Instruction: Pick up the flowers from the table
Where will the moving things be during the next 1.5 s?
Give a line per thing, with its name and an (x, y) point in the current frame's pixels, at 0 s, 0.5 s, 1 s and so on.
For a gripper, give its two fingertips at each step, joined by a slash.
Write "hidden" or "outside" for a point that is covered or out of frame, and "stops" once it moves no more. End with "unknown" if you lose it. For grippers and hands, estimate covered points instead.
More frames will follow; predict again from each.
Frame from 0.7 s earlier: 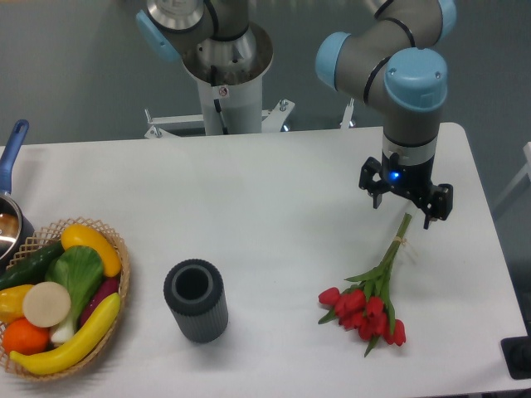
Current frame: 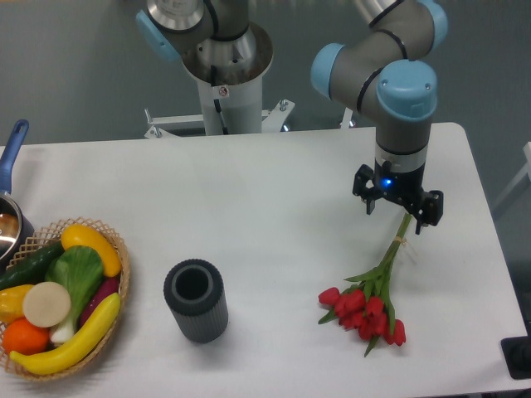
gripper: (418, 229)/(373, 211) (408, 249)/(366, 231) (405, 268)/(365, 248) (383, 272)/(369, 265)

